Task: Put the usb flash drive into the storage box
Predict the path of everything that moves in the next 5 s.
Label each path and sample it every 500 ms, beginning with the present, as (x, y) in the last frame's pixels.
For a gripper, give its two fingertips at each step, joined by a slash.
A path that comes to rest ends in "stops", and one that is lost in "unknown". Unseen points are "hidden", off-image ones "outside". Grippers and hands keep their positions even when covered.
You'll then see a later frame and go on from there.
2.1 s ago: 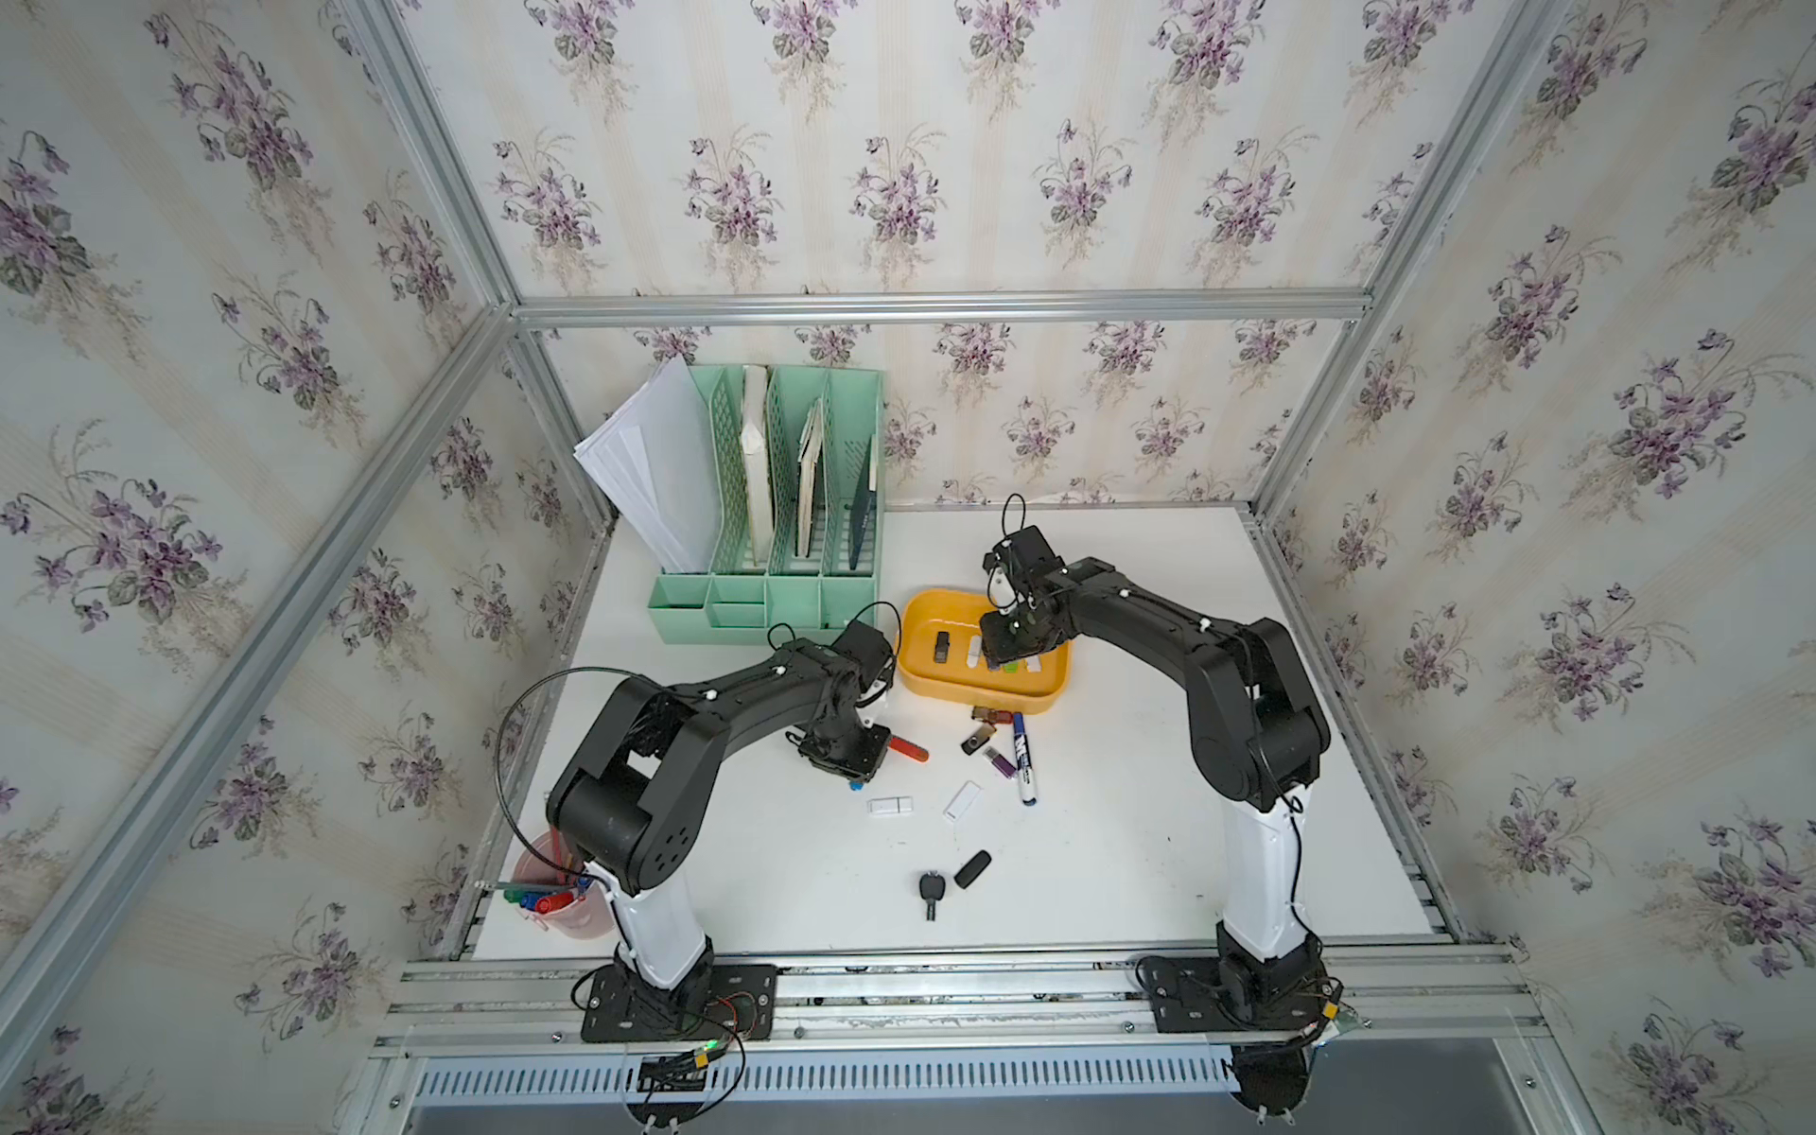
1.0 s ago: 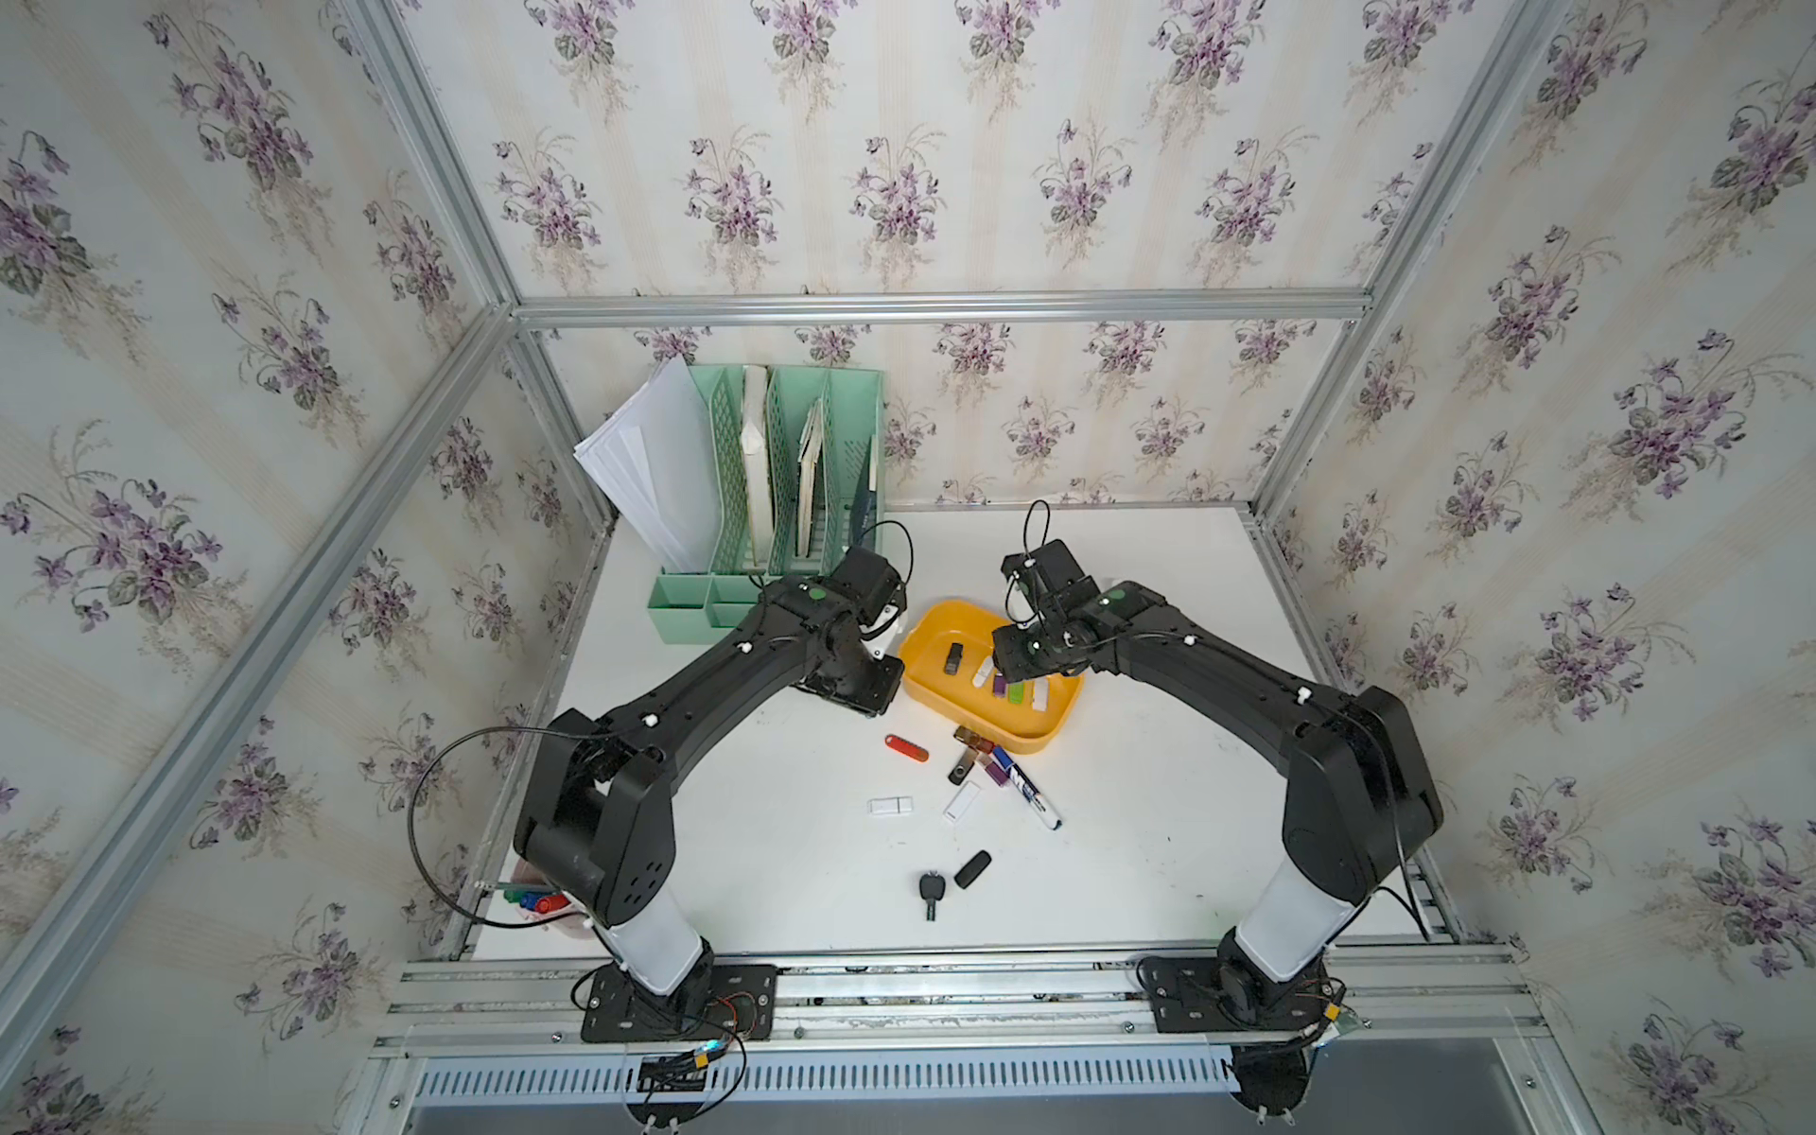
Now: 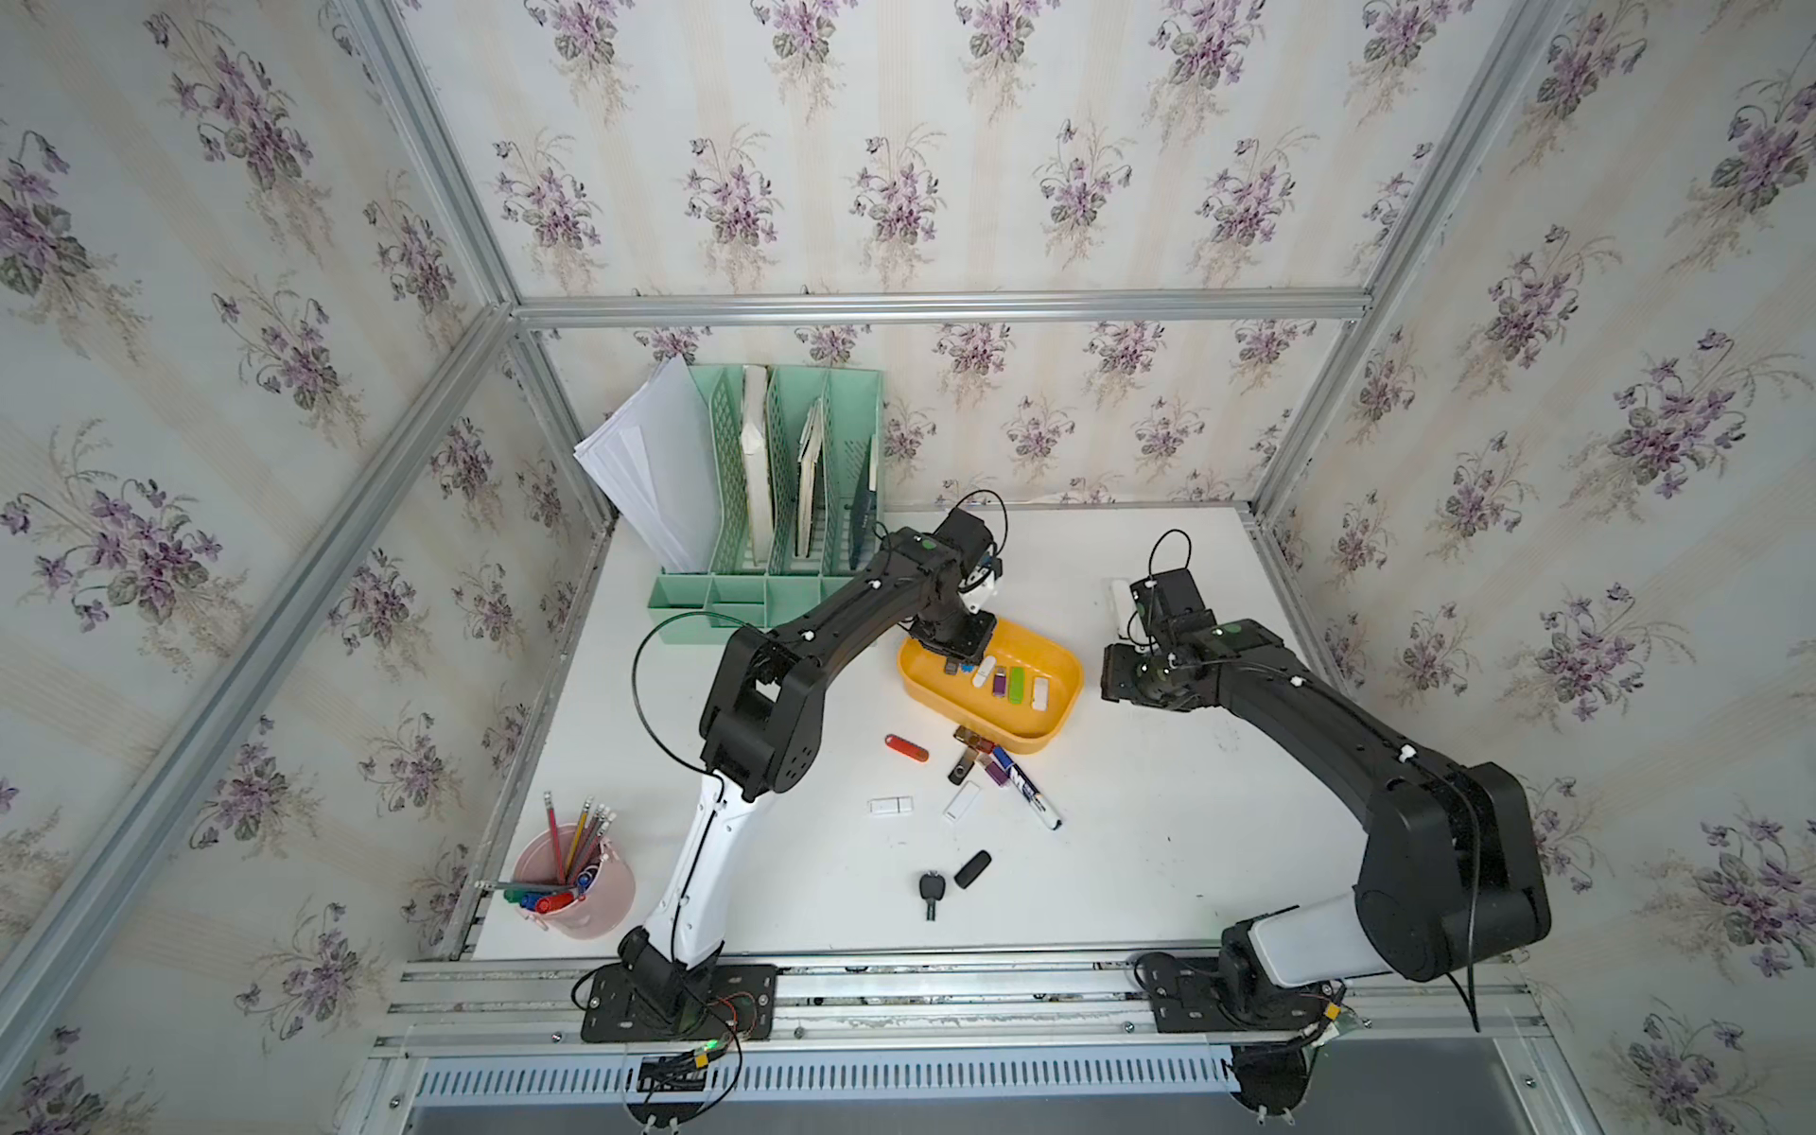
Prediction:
robot's left gripper: (967, 655)/(980, 659) (965, 661)/(977, 665) (963, 658)/(977, 664) (904, 667)/(942, 682) (849, 770)/(894, 788) (863, 796)/(902, 820) stops
robot's right gripper: (1104, 682)/(1147, 689) (1103, 686)/(1146, 693) (1102, 684)/(1145, 691) (1051, 736)/(1091, 735) (1012, 785)/(1051, 780) (1012, 788)/(1051, 783) (1013, 796)/(1052, 792) (988, 840)/(1029, 837) (958, 857)/(1003, 860) stops

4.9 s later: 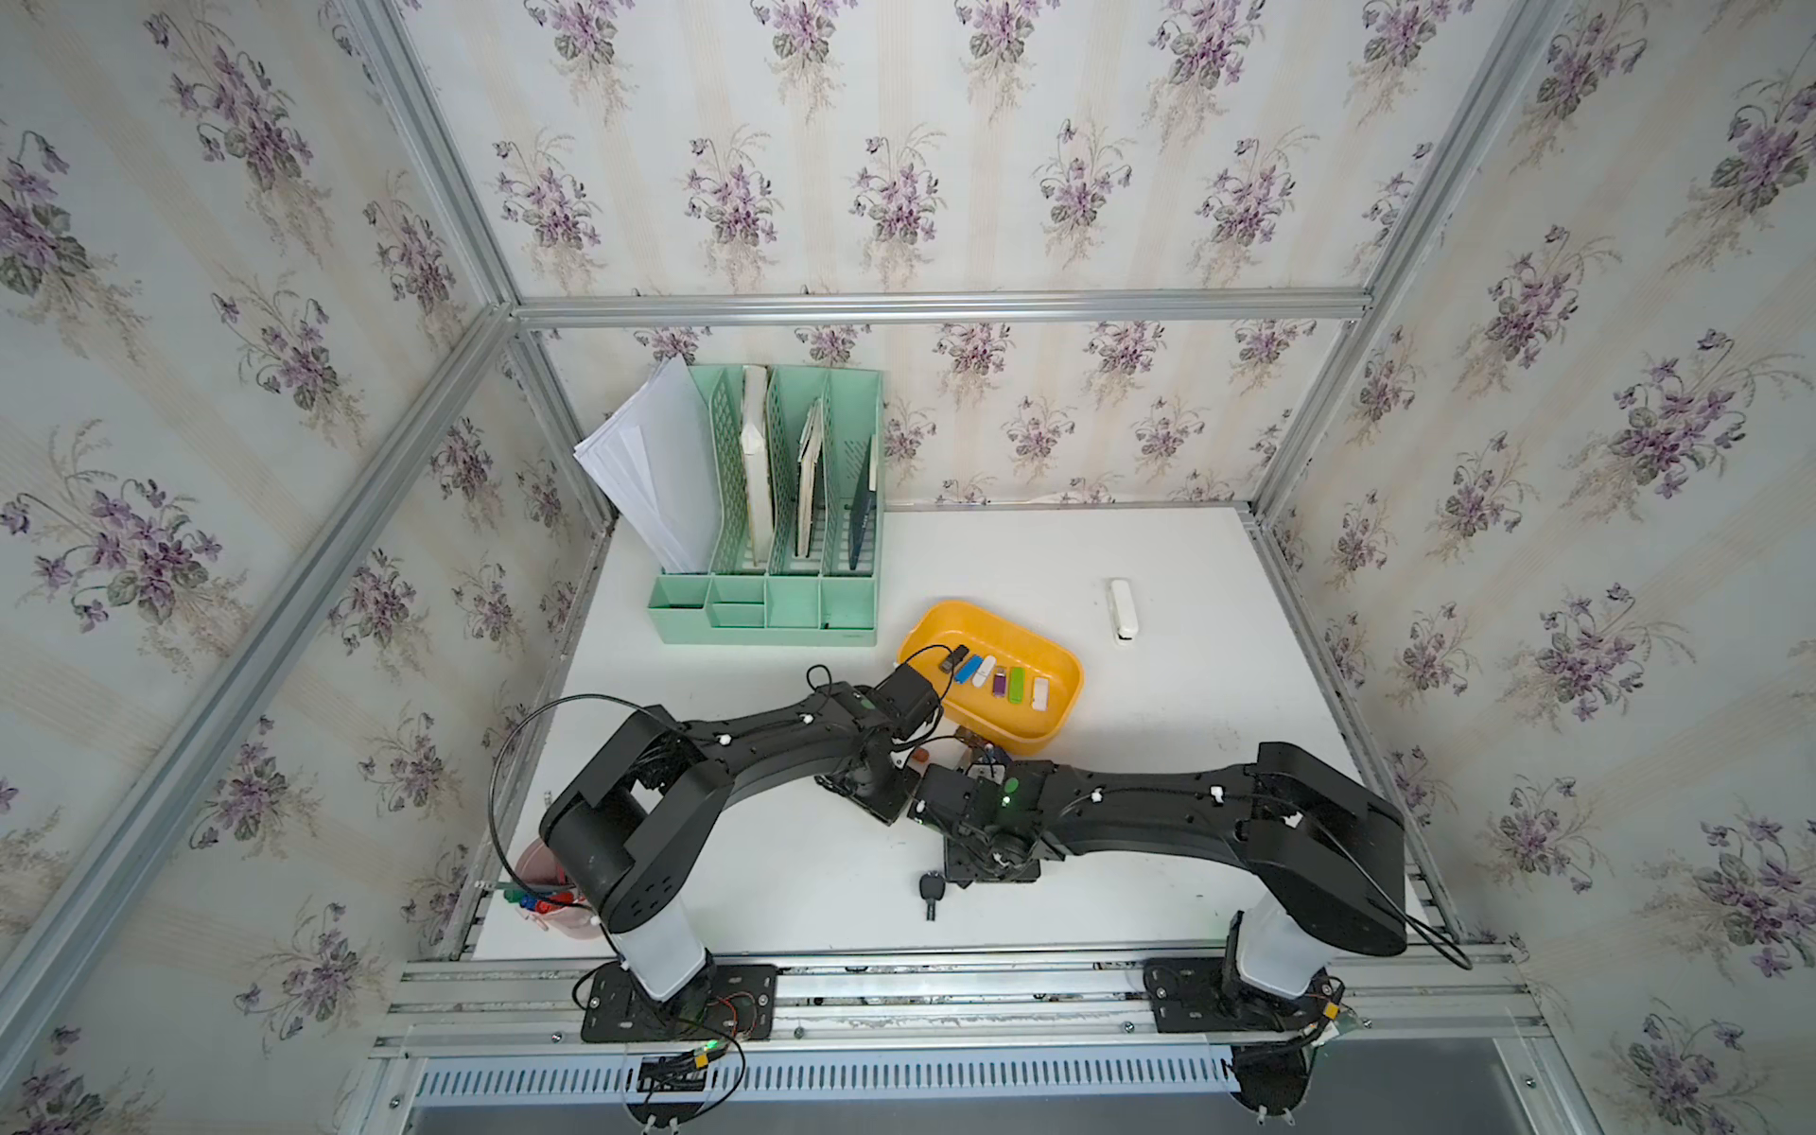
robot's right gripper: (957, 862)/(1001, 862) (968, 868)/(1009, 866) (976, 872)/(1005, 870) (980, 872)/(998, 871) (978, 873)/(994, 872) (981, 825)/(998, 826) (1025, 695)/(1041, 697) (1025, 667)/(1039, 668) (1018, 680)/(1032, 679) stops

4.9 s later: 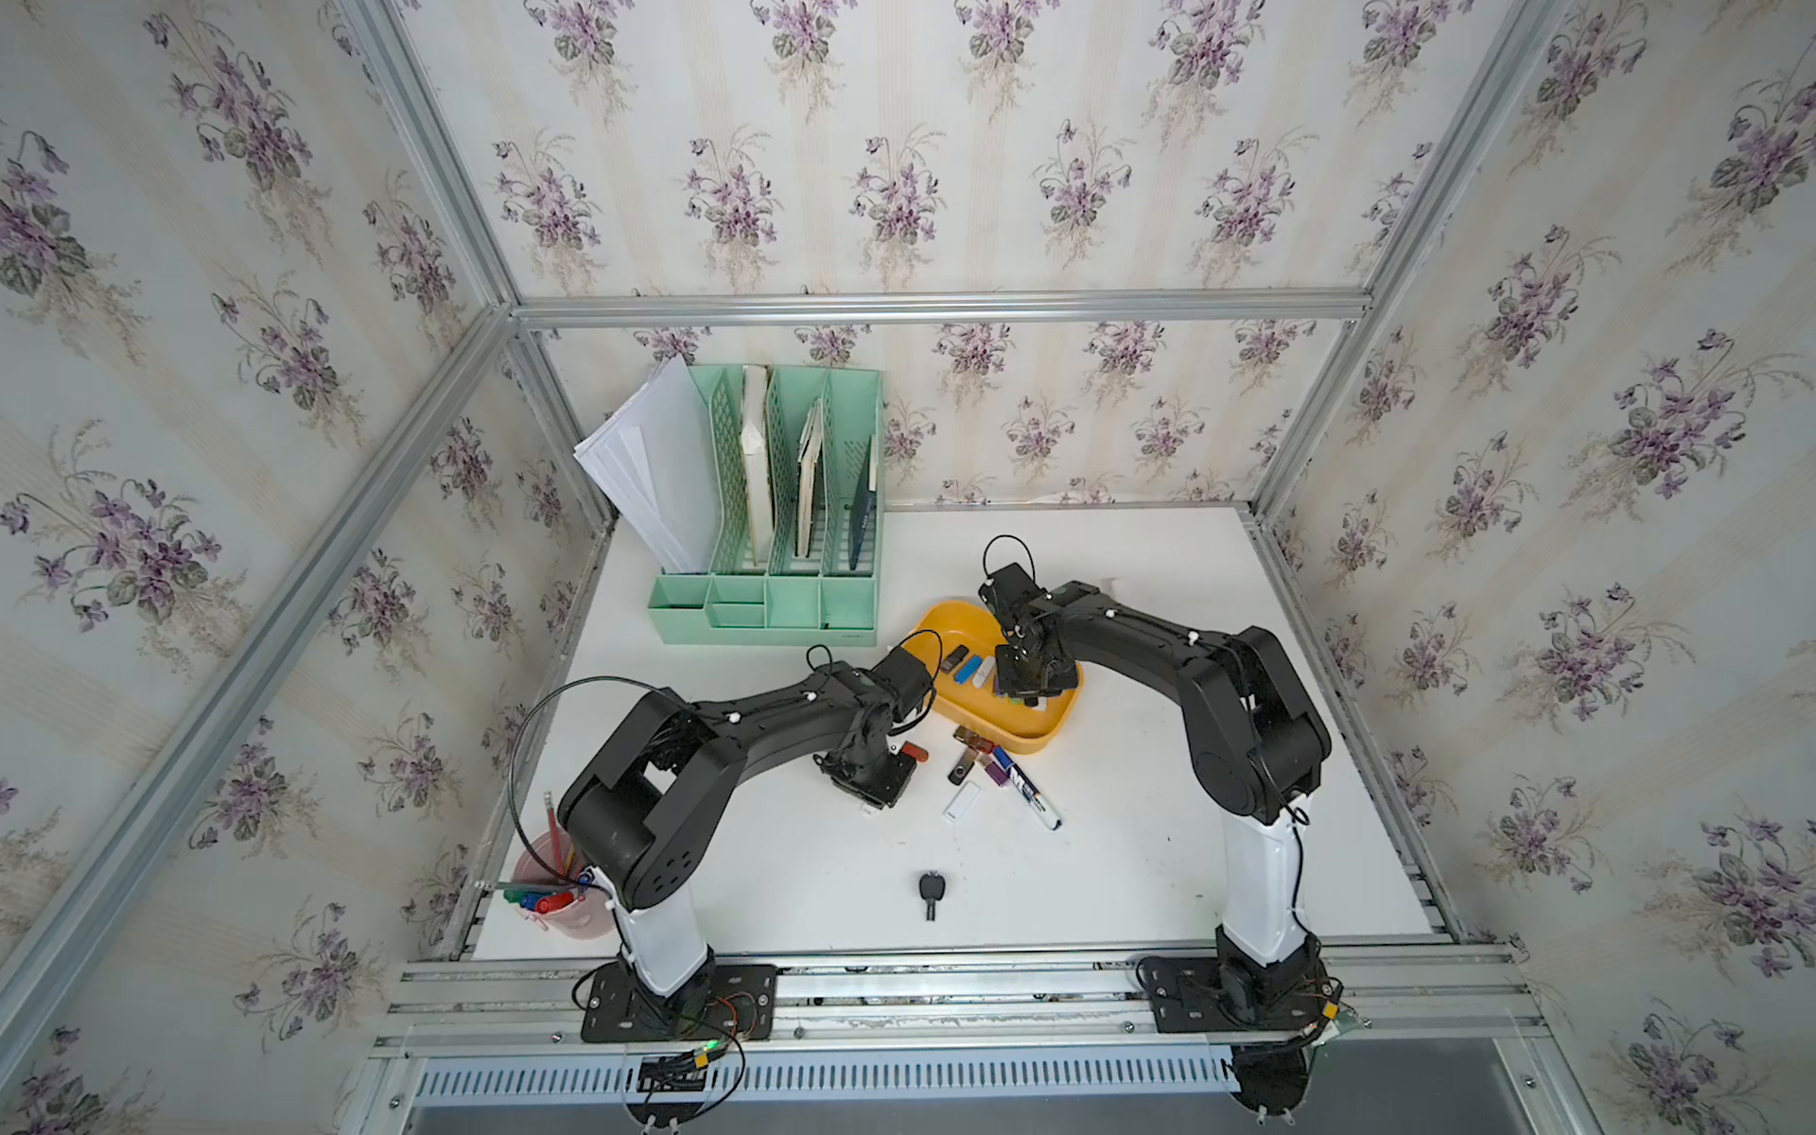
yellow storage box: (990, 672) (990, 672) (990, 672) (990, 672) (990, 672) (990, 672) (990, 672) (993, 675) (1009, 657) (1023, 642) (1041, 637)
blue usb flash drive: (968, 667) (968, 667) (968, 667) (968, 667) (968, 667) (968, 667) (968, 667) (968, 667) (985, 649) (1010, 635) (1029, 630)
robot's left gripper: (868, 803)/(883, 811) (868, 803)/(883, 811) (868, 803)/(883, 810) (868, 803)/(882, 810) (873, 766)/(887, 774) (887, 691)/(903, 700) (891, 681)/(913, 692) (886, 703)/(910, 713) (917, 665)/(940, 675) (939, 643)/(962, 653) (954, 655)/(978, 664)
robot's right gripper: (1023, 688)/(1036, 687) (1018, 688)/(1031, 688) (1016, 682)/(1038, 681) (1022, 698)/(1048, 697) (1027, 685)/(1054, 684) (1053, 664)/(1079, 666) (1070, 651)/(1115, 657) (1077, 605)/(1132, 615) (1080, 620)/(1136, 629) (1086, 652)/(1144, 659) (1104, 647)/(1165, 657)

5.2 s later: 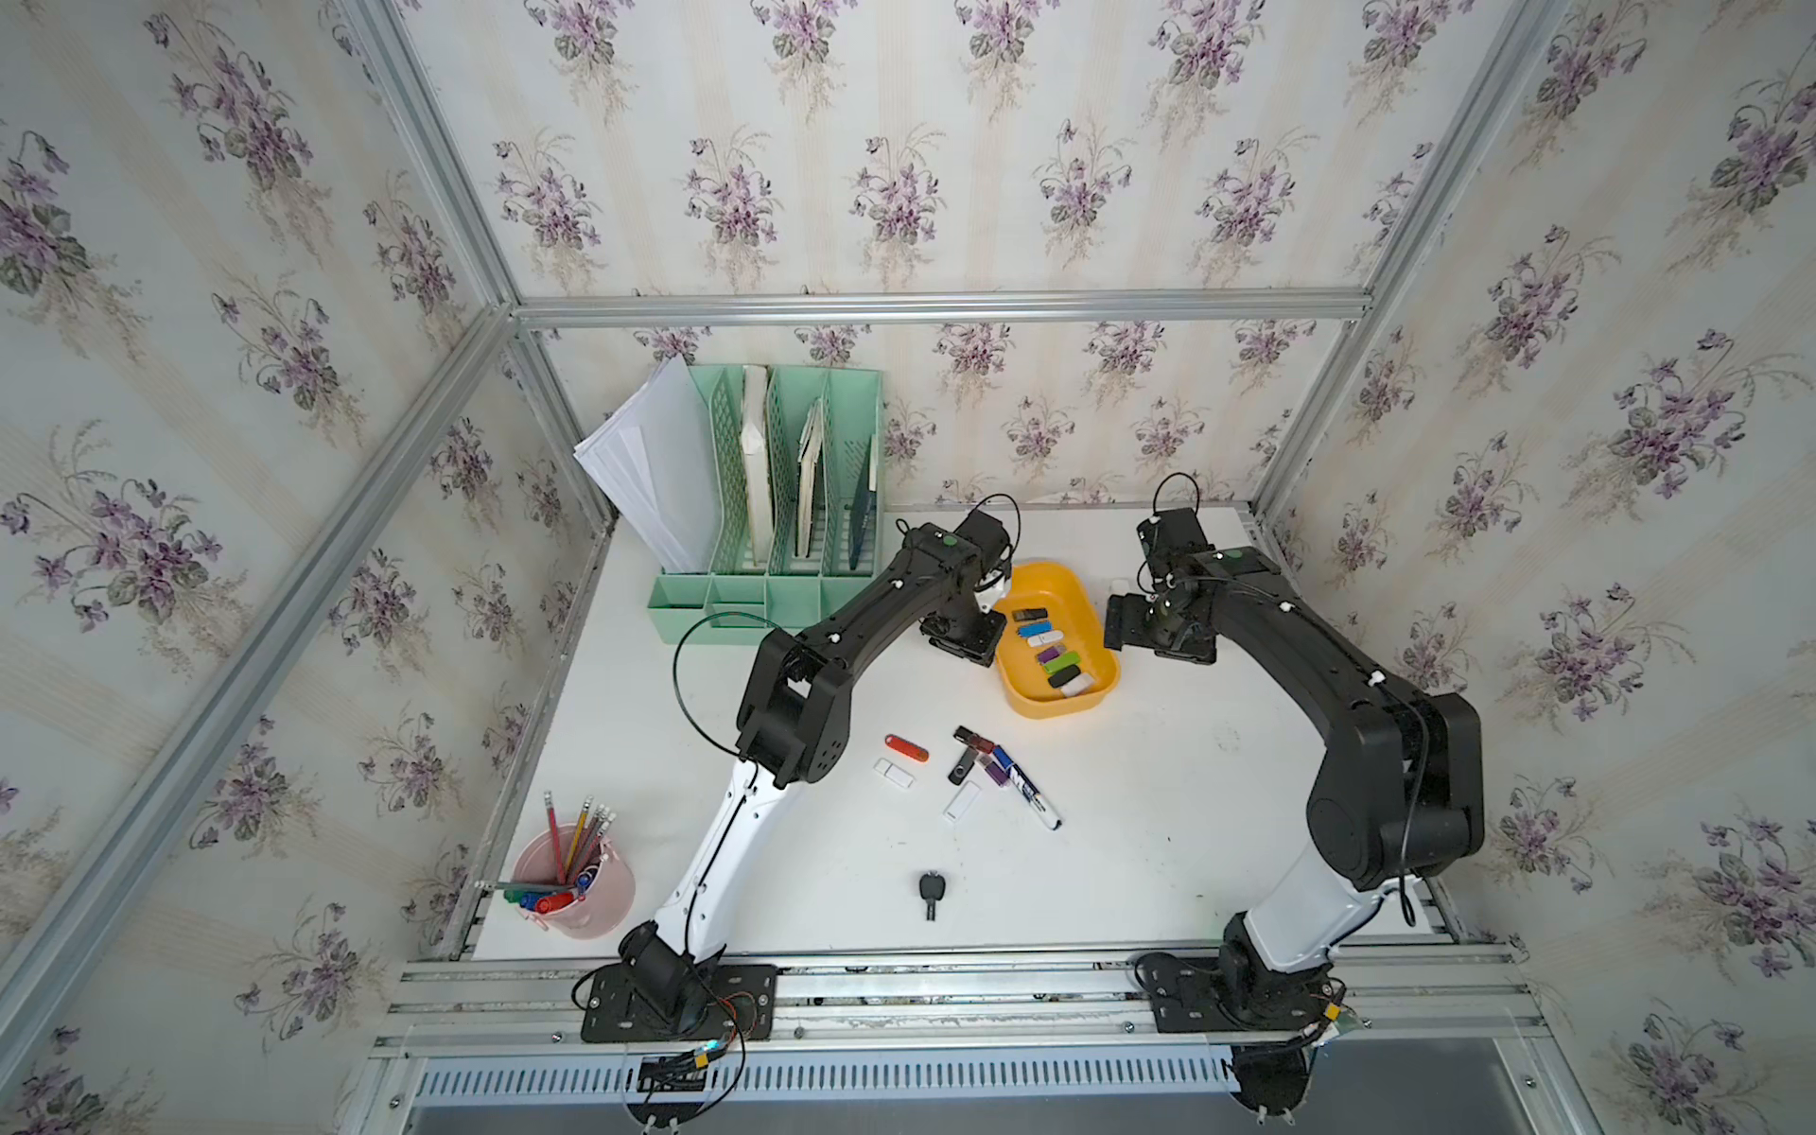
robot's left gripper: (966, 651)/(991, 661) (896, 668)/(937, 680) (829, 752)/(875, 760) (824, 759)/(870, 766) (821, 763)/(868, 771) (821, 766)/(867, 774) (819, 770)/(865, 777) (820, 771)/(866, 778) (824, 769)/(869, 776) (833, 756)/(878, 763) (842, 747)/(887, 754)
robot's right gripper: (1113, 640)/(1176, 650) (1029, 687)/(1085, 678) (958, 775)/(1009, 763) (950, 781)/(1001, 770) (969, 776)/(1022, 763) (977, 766)/(1008, 756) (985, 775)/(1012, 766) (994, 776)/(1007, 771) (986, 756)/(998, 752) (1013, 658)/(1026, 656) (1024, 650)/(1036, 648)

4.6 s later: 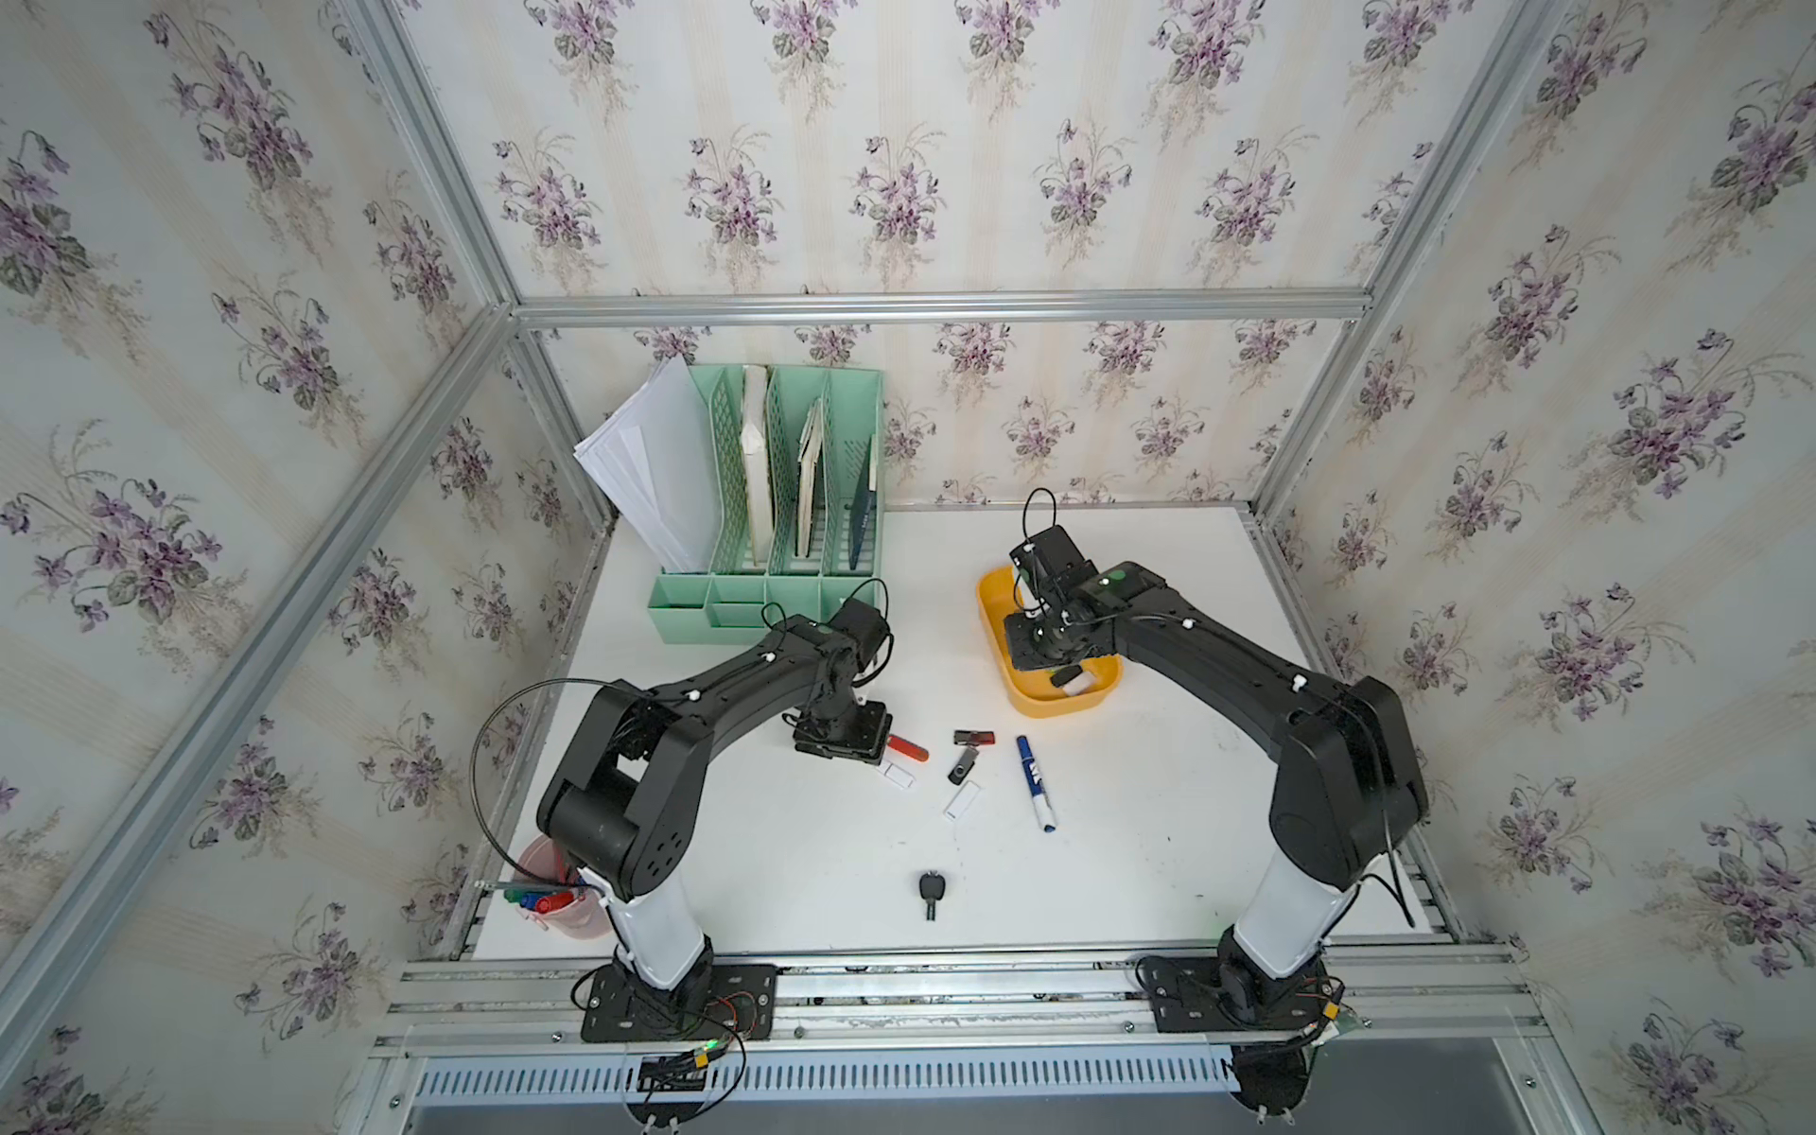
red usb flash drive: (905, 746) (905, 746) (905, 746) (905, 746) hidden (912, 745) (910, 742) (905, 741) (888, 743) (864, 748) (851, 755)
robot's left gripper: (834, 754)/(879, 761) (845, 745)/(890, 751) (865, 745)/(910, 752) (879, 754)/(925, 759) (889, 751)/(935, 755) (898, 740)/(941, 745) (892, 742)/(926, 748) (895, 743)/(916, 747) (899, 744)/(913, 747) (865, 744)/(880, 744) (845, 758)/(860, 758)
robot's right gripper: (1019, 652)/(1031, 651) (1023, 650)/(1034, 648) (1013, 663)/(1032, 660) (1015, 644)/(1041, 640) (1031, 643)/(1058, 638) (1042, 646)/(1069, 642) (1035, 653)/(1068, 648) (1021, 687)/(1059, 677) (1006, 709)/(1043, 696) (983, 730)/(1019, 713) (946, 776)/(981, 761)

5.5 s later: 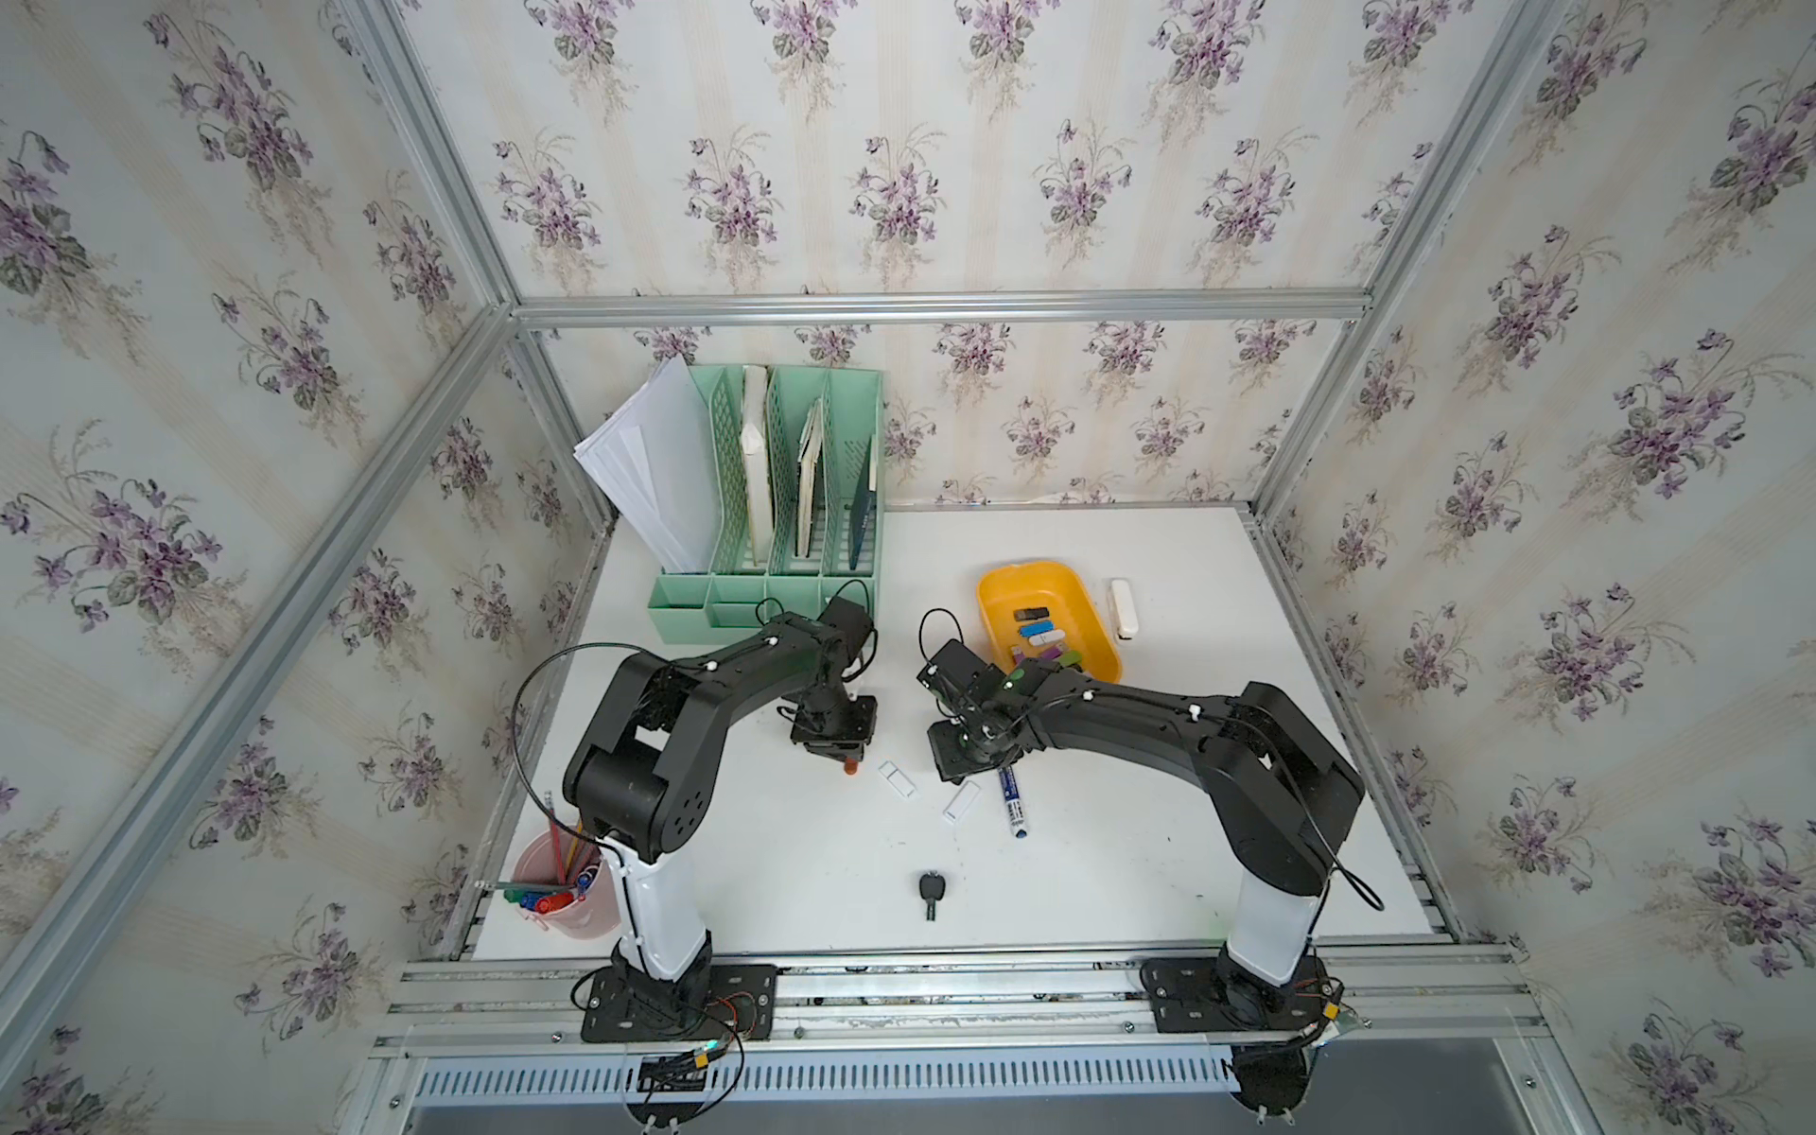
robot's right gripper: (938, 764)/(974, 755) (946, 766)/(982, 760) (951, 771)/(981, 766) (958, 770)/(974, 766) (957, 739)/(972, 737) (1024, 630)/(1038, 631) (1018, 616)/(1031, 617) (1003, 624)/(1016, 624) (997, 623)/(1017, 622) (1026, 646)/(1056, 644) (1045, 697)/(1076, 695)

